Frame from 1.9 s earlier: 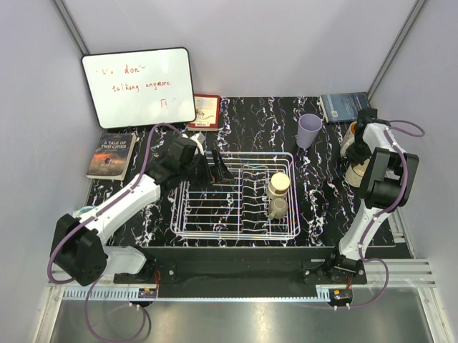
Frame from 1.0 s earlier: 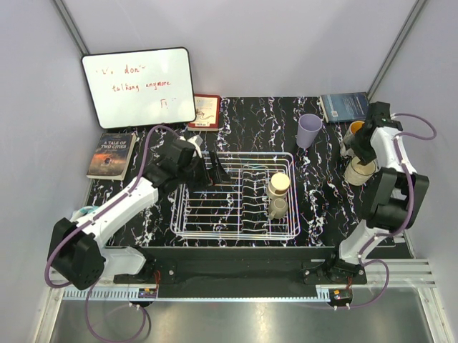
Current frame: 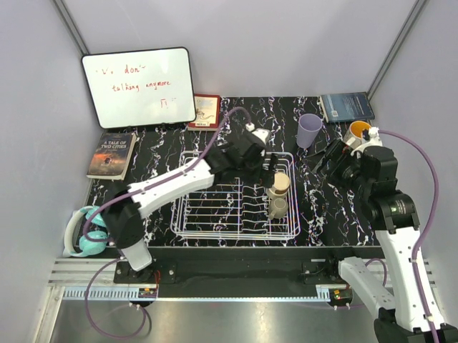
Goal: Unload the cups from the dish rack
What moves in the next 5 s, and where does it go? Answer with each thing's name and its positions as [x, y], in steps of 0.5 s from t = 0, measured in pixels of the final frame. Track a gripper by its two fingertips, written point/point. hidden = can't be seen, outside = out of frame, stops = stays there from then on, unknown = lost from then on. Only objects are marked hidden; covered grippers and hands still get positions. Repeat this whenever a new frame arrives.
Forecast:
cream cup with brown band: [278, 186] [278, 186] [278, 186] [277, 186] [276, 183] [267, 168] [255, 168] [264, 169] [263, 163] [265, 158] [270, 161]
robot's left gripper: [249, 175]/[273, 181] [260, 175]/[282, 185] [267, 177]/[289, 187] [268, 178]/[288, 188] [269, 178]/[286, 186] [258, 152]/[278, 159] [251, 168]/[258, 164] [261, 167]/[259, 165] [257, 158]/[259, 157] [260, 155]/[260, 153] [266, 162]/[265, 161]
robot's right gripper: [305, 160]/[324, 171] [297, 168]/[315, 178] [297, 170]/[314, 180] [297, 171]/[314, 181] [296, 173]/[313, 182] [297, 166]/[313, 176] [288, 155]/[297, 167] [284, 150]/[288, 159] [281, 152]/[284, 160] [277, 151]/[279, 159] [271, 153]/[271, 153]

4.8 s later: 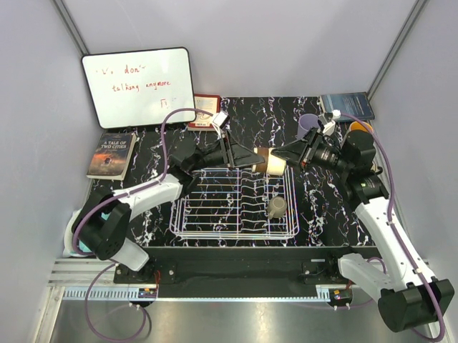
cream cup with brown band: [269, 161] [270, 161] [280, 159] [307, 131] [312, 120] [312, 118] [311, 124] stops
robot's left gripper: [265, 160]/[264, 158] [266, 162]/[265, 160] [235, 158]/[244, 148] [216, 182]/[235, 174] [207, 188]/[227, 181] [204, 189]/[225, 183] [204, 190]/[225, 185] [204, 191]/[225, 185] [234, 184]/[257, 187] [262, 201]/[284, 211] [268, 202]/[290, 213]
robot's right gripper: [272, 151]/[273, 154] [273, 154]/[273, 154] [281, 151]/[281, 151] [306, 122]/[306, 122] [312, 108]/[312, 108] [310, 107]/[310, 107] [307, 114]/[307, 114] [301, 105]/[314, 109] [276, 116]/[295, 122] [290, 157]/[307, 163] [290, 165]/[307, 170]

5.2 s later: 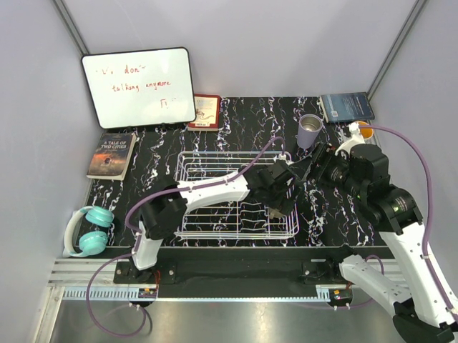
small gray-beige mug: [277, 207] [273, 204] [270, 194] [264, 183] [257, 180] [264, 176] [267, 174] [268, 174] [276, 171] [296, 168] [312, 172]
robot's left gripper: [268, 201]/[289, 211] [265, 198]/[280, 205] [260, 195]/[276, 202] [268, 169]/[285, 175] [256, 180]/[261, 177] [268, 173]/[267, 171] [272, 173]/[270, 170] [273, 172]/[270, 169] [273, 171]/[269, 167] [265, 168]/[265, 160] [244, 185]/[257, 177]
robot's right gripper: [290, 166]/[306, 171] [288, 171]/[304, 176] [289, 172]/[305, 177] [291, 160]/[310, 168] [284, 165]/[295, 170] [273, 168]/[279, 172] [270, 167]/[275, 170] [269, 165]/[269, 165] [272, 166]/[272, 166] [291, 158]/[291, 158] [306, 166]/[306, 166]

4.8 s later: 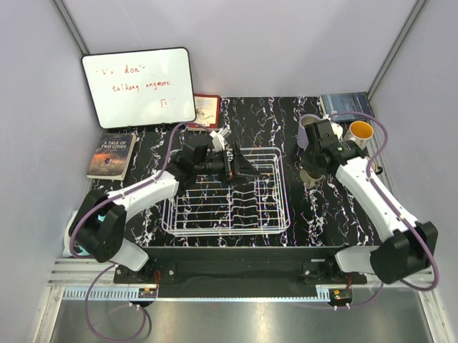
small gray-beige mug: [311, 175] [316, 164] [314, 165] [314, 166] stops
lavender tumbler: [309, 131] [309, 131] [308, 133] [308, 135] hidden [322, 144] [324, 139] [324, 131] [324, 126] stops
robot's left gripper: [248, 181]/[260, 173] [230, 194]/[247, 189] [222, 192]/[240, 188] [220, 193]/[239, 188] [219, 192]/[239, 187] [217, 191]/[237, 187] [217, 186]/[237, 182] [220, 174]/[242, 172] [221, 172]/[243, 170] [225, 163]/[247, 161] [223, 168]/[244, 166]
robot's right gripper: [306, 168]/[306, 168] [311, 157]/[311, 157] [310, 160]/[310, 160] [307, 165]/[311, 166] [305, 153]/[318, 159] [307, 141]/[325, 150] [304, 154]/[321, 163] [303, 149]/[321, 157] [305, 128]/[324, 137] [317, 105]/[335, 119] [322, 103]/[338, 118]

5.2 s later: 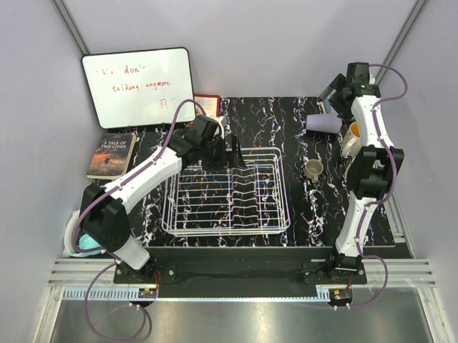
cream cup with brown band: hidden hidden hidden hidden hidden hidden hidden hidden hidden [309, 116] [317, 130]
lavender tumbler: [323, 123] [323, 123] [323, 123] [323, 123] [323, 123] [315, 121] [304, 119] [302, 115] [302, 113] [308, 117] [316, 133]
robot's left gripper: [223, 168]/[244, 166] [225, 170]/[246, 167] [225, 170]/[247, 167] [225, 172]/[247, 170] [226, 172]/[248, 170] [228, 173]/[249, 169] [228, 173]/[249, 169] [230, 173]/[251, 170] [230, 174]/[251, 170] [232, 180]/[253, 177] [235, 183]/[256, 181]
robot's right gripper: [323, 101]/[339, 115] [332, 103]/[347, 118] [333, 104]/[349, 118] [332, 104]/[346, 119] [328, 104]/[342, 119] [316, 102]/[329, 116] [303, 109]/[314, 122] [296, 114]/[300, 119] [294, 113]/[296, 114] [302, 108]/[305, 109] [309, 128]/[312, 129]

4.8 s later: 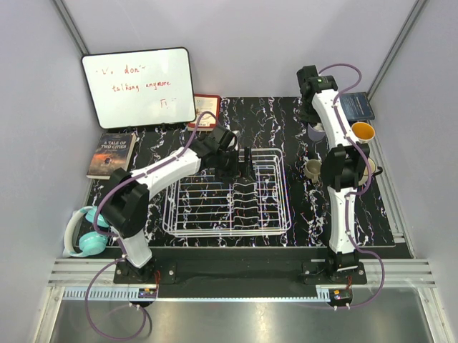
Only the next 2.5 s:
cream cup with brown band: [318, 126] [315, 137] [313, 138] [312, 136] [313, 134] hidden
lavender tumbler: [317, 129] [315, 139] stops
robot's left gripper: [235, 183]/[256, 180] [235, 184]/[256, 181] [235, 183]/[256, 180] [234, 182]/[256, 179] [224, 175]/[247, 174] [205, 172]/[230, 173]
robot's right gripper: [309, 126]/[312, 127] [306, 139]/[309, 140] [304, 140]/[307, 141] [300, 134]/[308, 136] [299, 102]/[313, 108] [288, 141]/[315, 146]

